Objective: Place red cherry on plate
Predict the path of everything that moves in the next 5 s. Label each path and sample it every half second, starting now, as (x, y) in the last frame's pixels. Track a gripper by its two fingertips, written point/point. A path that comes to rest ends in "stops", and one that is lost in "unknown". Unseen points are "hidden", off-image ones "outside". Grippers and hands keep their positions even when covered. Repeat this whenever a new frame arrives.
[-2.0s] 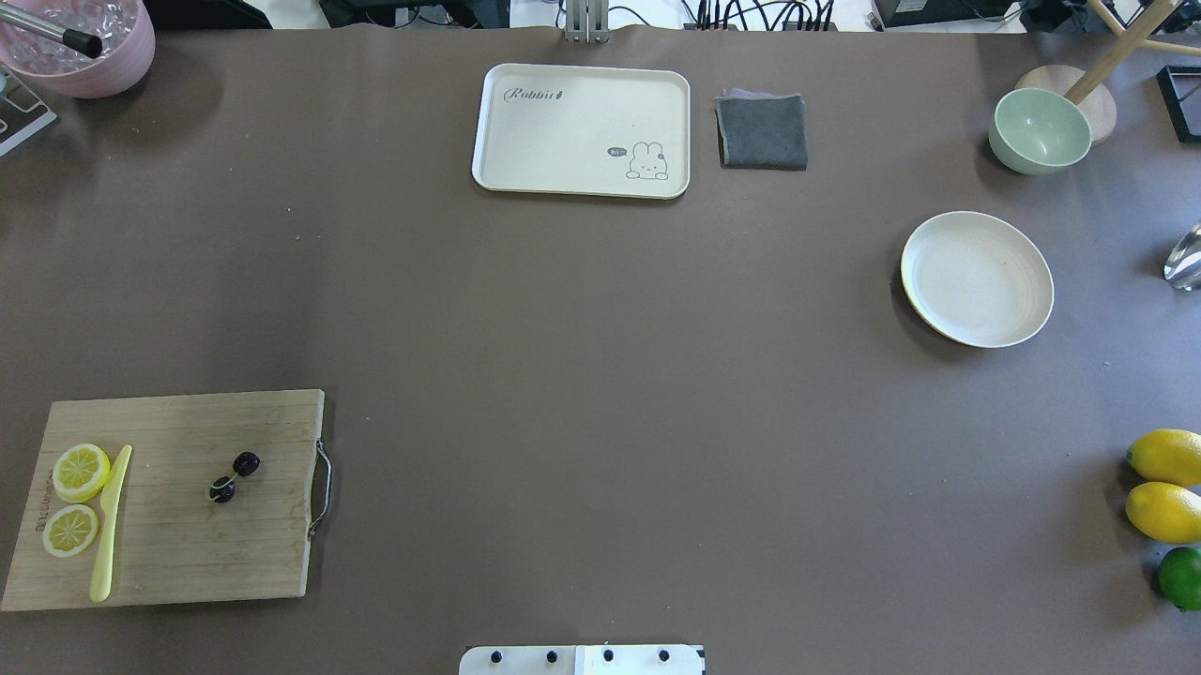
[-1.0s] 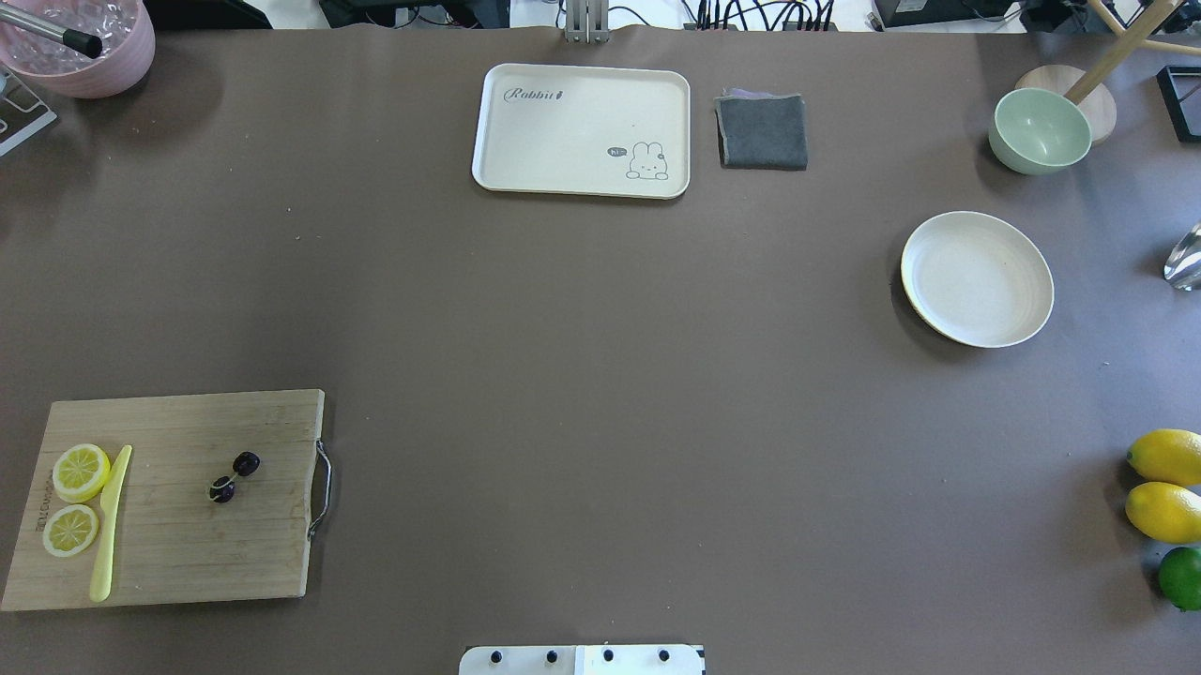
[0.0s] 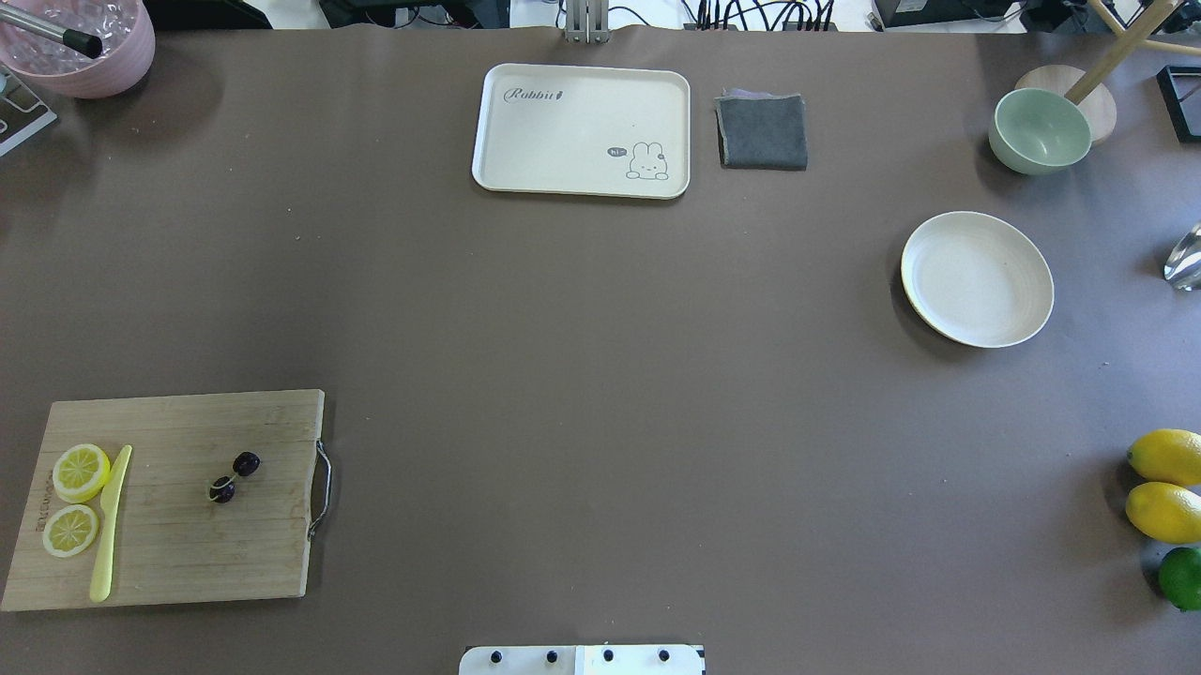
round cream plate: (978, 279) (978, 279) (979, 280) (980, 281) (973, 277) (881, 260) (708, 253) (576, 333) (540, 364) stops
robot's right gripper: outside (1165, 212)/outside (1066, 247)/(1124, 250) (1030, 275)/(1073, 280) (1040, 284)/(1043, 285) (942, 244)/(944, 245) (783, 271)/(786, 273) (648, 353)/(651, 355) (615, 378)/(618, 379) (598, 341)/(641, 354) (729, 211)/(798, 227)

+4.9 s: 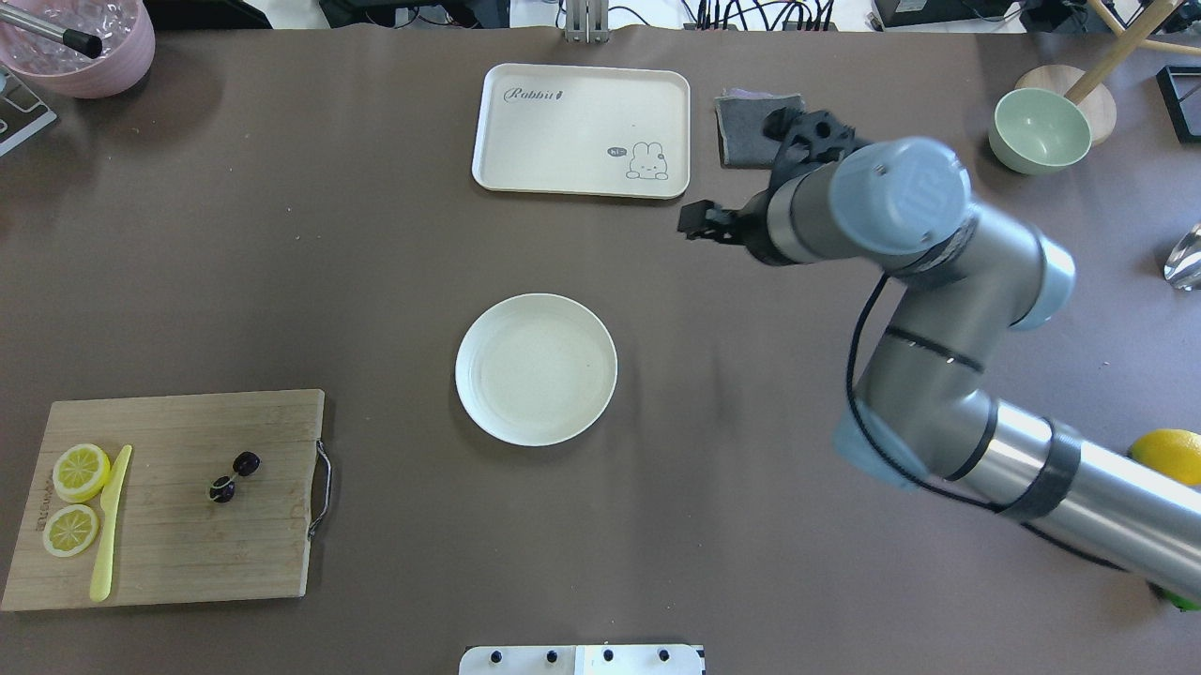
pair of dark red cherries: (235, 476) (235, 476) (235, 476) (235, 476) (235, 476) (235, 476) (232, 477) (236, 477) (295, 441) (408, 387) (510, 344)
robot's left gripper: outside outside outside/(59, 300) (80, 396)/(152, 412) (144, 445)/(207, 461) (196, 460)/(249, 475) (217, 480)/(242, 487) (222, 489)/(224, 490) (272, 456)/(273, 456) (440, 376)/(442, 376) (541, 331)/(542, 330)
robot's right gripper: (695, 231)/(764, 249) (928, 149)/(999, 156) (1167, 182)/outside outside outside outside outside outside outside outside outside

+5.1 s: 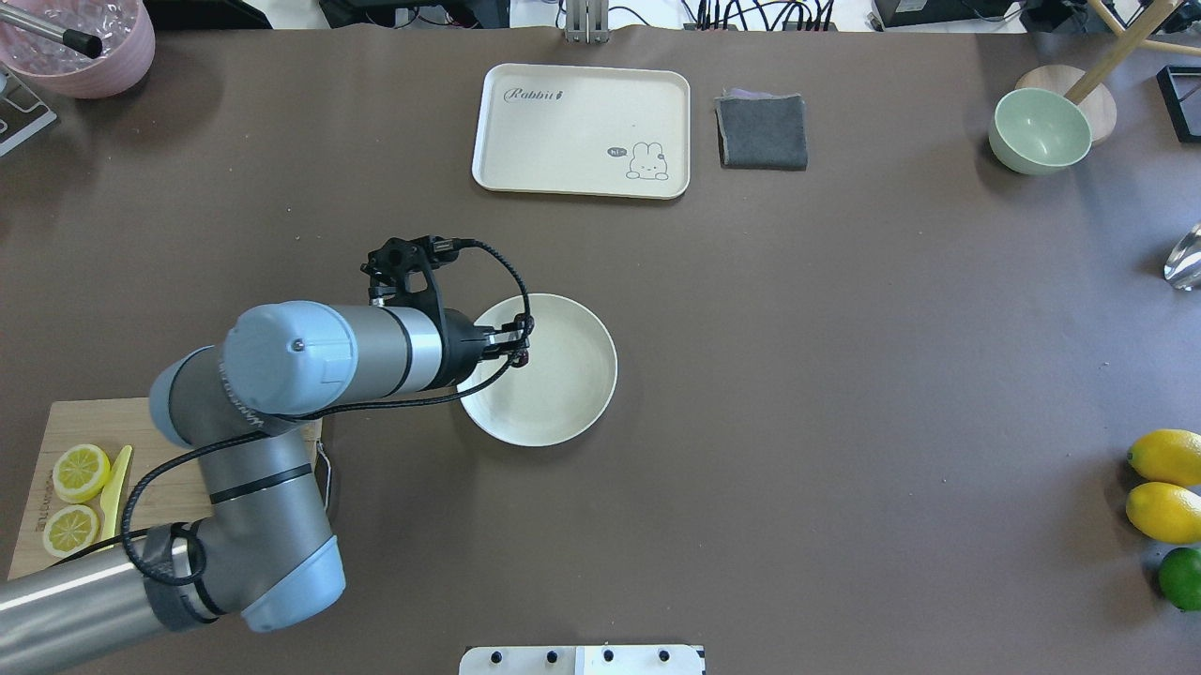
pair of dark red cherries: (522, 339) (542, 341) (561, 343) stops
robot's left gripper: (543, 329)/(545, 328) (517, 327)/(563, 313) (418, 277)/(495, 264) (123, 180)/(208, 191) outside outside outside outside stops

